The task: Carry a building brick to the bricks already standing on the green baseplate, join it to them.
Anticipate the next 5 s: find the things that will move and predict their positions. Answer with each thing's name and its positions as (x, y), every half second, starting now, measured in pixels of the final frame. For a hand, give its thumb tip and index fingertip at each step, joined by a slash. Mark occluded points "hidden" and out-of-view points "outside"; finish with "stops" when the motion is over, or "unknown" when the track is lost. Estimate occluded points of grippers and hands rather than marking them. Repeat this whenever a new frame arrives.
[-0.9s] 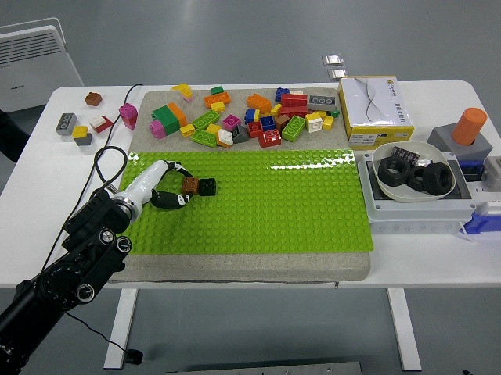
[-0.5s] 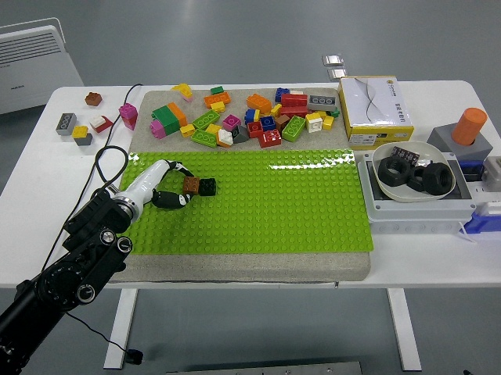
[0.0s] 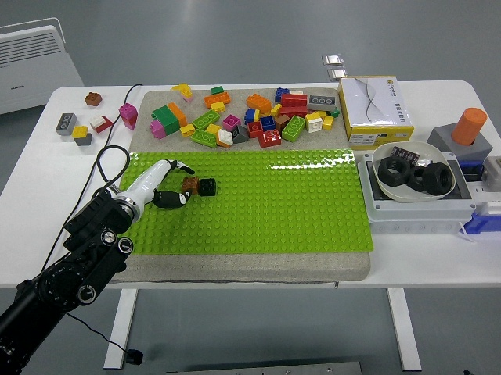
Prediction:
white and black robot hand: (190, 192)/(194, 173) (192, 195)/(197, 175) (200, 185)/(206, 154) (200, 198)/(198, 177) (202, 202)/(193, 180) (204, 205)/(194, 184) (204, 206)/(196, 185) (203, 206)/(194, 185) (203, 202)/(193, 184) (193, 187)/(183, 164) (140, 174)/(120, 139)

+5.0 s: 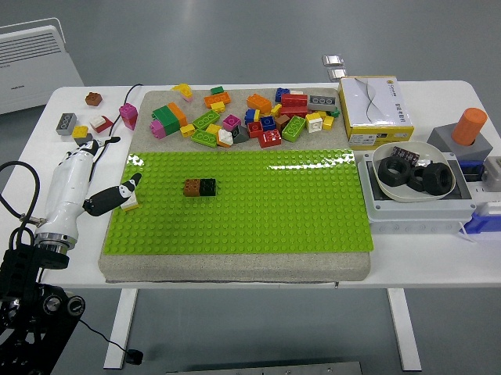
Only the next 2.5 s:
white and black robot hand: (140, 174)/(120, 139) (126, 173)/(106, 138) (104, 170)/(88, 139) (81, 169)/(67, 144) (85, 180)/(67, 157) (100, 192)/(91, 159)

